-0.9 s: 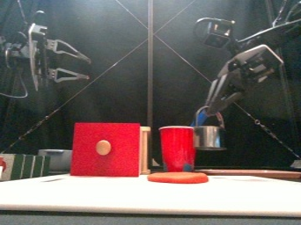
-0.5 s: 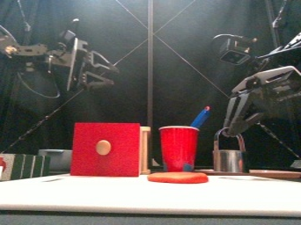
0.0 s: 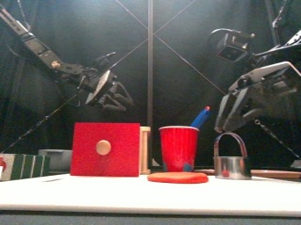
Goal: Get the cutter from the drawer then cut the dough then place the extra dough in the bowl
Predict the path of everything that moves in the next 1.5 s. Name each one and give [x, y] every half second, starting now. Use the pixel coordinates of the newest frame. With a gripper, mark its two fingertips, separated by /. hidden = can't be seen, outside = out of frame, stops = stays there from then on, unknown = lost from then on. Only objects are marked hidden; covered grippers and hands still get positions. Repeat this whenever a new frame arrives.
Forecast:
left gripper: [133, 104]/[126, 109] [128, 129]/[121, 132] [127, 133]/[119, 136] [126, 135]/[119, 137]
right gripper: [216, 130]/[225, 131] [152, 100]/[156, 103] [114, 121]/[119, 125] [94, 142]/[93, 147]

